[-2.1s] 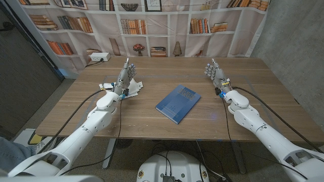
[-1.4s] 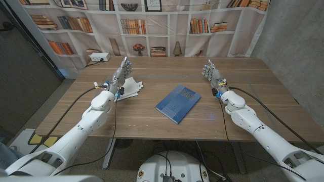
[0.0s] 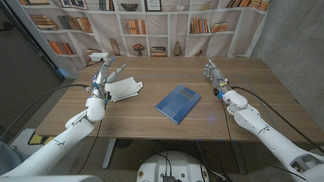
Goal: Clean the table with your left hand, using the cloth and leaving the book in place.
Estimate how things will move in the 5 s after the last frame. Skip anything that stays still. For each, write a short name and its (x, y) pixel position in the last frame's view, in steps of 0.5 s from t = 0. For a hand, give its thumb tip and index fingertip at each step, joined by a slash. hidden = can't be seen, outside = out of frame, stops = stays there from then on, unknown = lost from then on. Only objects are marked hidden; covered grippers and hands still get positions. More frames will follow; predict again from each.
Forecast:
left robot hand: (125, 65)/(113, 58) (123, 69)/(109, 58) (122, 69)/(108, 59) (122, 71)/(109, 60) (122, 73)/(109, 63) (123, 76)/(111, 67) (123, 79)/(113, 70) (122, 82)/(114, 71) (123, 85)/(116, 74) (124, 88)/(118, 78) (124, 90)/(120, 80)

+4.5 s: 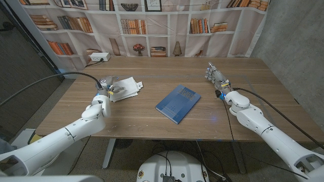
white cloth: (122, 89) (123, 89) (123, 89) (124, 88) (125, 88) (126, 86) (126, 81) (125, 78) (131, 75) (140, 76) (147, 79)
left robot hand: (124, 88)/(118, 78) (124, 90)/(120, 80) (123, 91)/(121, 82) (123, 92)/(121, 84) (123, 91)/(122, 85) (124, 90)/(123, 85) (123, 86)/(122, 79) (120, 82)/(121, 75) (125, 77)/(127, 71) (134, 77)/(138, 71) (141, 77)/(145, 72)

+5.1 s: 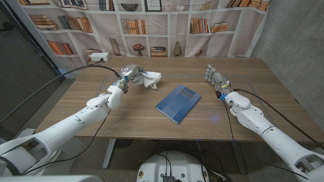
white cloth: (148, 79) (151, 82) (153, 84) (155, 87) (153, 88) (149, 92) (151, 91) (156, 86) (161, 83) (156, 86) (149, 89)
left robot hand: (142, 77)/(146, 73) (145, 81)/(149, 76) (148, 85)/(151, 80) (151, 88)/(153, 83) (149, 90)/(152, 86) (145, 94)/(148, 89) (146, 93)/(149, 88) (152, 88)/(154, 83) (157, 84)/(160, 80) (152, 87)/(155, 83) (145, 92)/(148, 87)

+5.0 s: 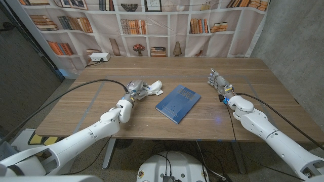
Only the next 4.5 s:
white cloth: (149, 89) (153, 87) (157, 85) (161, 84) (159, 86) (150, 90) (148, 92) (153, 87) (157, 83) (159, 82)
left robot hand: (145, 92)/(148, 87) (149, 89)/(152, 84) (153, 86)/(156, 82) (157, 84)/(160, 80) (155, 87)/(158, 83) (146, 93)/(149, 88) (144, 95)/(147, 89) (148, 88)/(152, 83) (153, 83)/(157, 77) (155, 81)/(159, 76)

